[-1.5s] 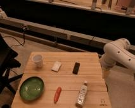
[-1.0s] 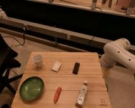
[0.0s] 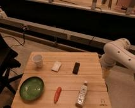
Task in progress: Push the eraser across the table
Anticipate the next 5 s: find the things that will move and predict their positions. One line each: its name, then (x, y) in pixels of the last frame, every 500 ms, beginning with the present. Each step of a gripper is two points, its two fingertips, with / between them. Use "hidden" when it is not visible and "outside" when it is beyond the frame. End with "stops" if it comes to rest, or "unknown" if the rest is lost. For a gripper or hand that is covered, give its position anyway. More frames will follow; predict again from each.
robot's right gripper: (104, 78)/(100, 62) (104, 77)/(100, 62) (103, 76)/(99, 61) (101, 75)/(98, 60) (100, 74)/(96, 60) (99, 73)/(95, 59) (98, 72)/(94, 58) (97, 71)/(94, 58) (96, 71)/(93, 57) (95, 70)/(92, 57) (94, 70)/(91, 56)

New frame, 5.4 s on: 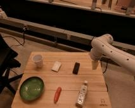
robot's right gripper: (94, 69)/(90, 56) (93, 69)/(89, 56) (92, 68)/(88, 55) (92, 68)/(88, 55) (91, 68)/(87, 55) (91, 68)/(87, 55) (90, 68)/(86, 55) (90, 68)/(85, 55) (89, 68)/(85, 56) (88, 67)/(85, 57) (88, 67)/(84, 57)

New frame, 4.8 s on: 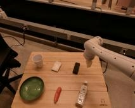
robot's right gripper: (88, 67)/(84, 57) (88, 68)/(84, 57) (87, 66)/(84, 59) (86, 65)/(84, 62) (85, 64)/(84, 63) (84, 65)/(84, 64) (84, 66)/(83, 65) (83, 67)/(82, 66) (83, 68)/(82, 67) (81, 69)/(81, 67) (79, 69)/(79, 68)

